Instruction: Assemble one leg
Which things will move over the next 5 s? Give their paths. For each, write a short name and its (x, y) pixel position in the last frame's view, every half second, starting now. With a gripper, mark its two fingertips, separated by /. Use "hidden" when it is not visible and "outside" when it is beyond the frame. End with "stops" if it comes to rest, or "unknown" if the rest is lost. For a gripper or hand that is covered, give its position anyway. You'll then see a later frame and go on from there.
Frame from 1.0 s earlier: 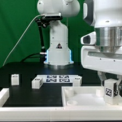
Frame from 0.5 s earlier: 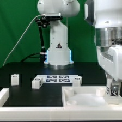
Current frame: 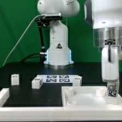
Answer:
gripper: (112, 87)/(112, 90) (110, 85)/(114, 92) (104, 85)/(121, 91) (100, 86)/outside (104, 87)/(118, 89) (106, 87)/(117, 89) (108, 87)/(116, 90) (111, 87)/(114, 90) (114, 87)/(113, 90) (113, 86)/(113, 92) (106, 85)/(116, 92)

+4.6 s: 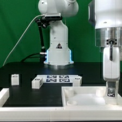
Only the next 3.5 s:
gripper: (113, 86)/(112, 92) (105, 86)/(117, 92) (101, 86)/(121, 91) (100, 87)/outside (104, 88)/(116, 90) (104, 88)/(115, 90) (105, 88)/(113, 91) (110, 88)/(112, 91)

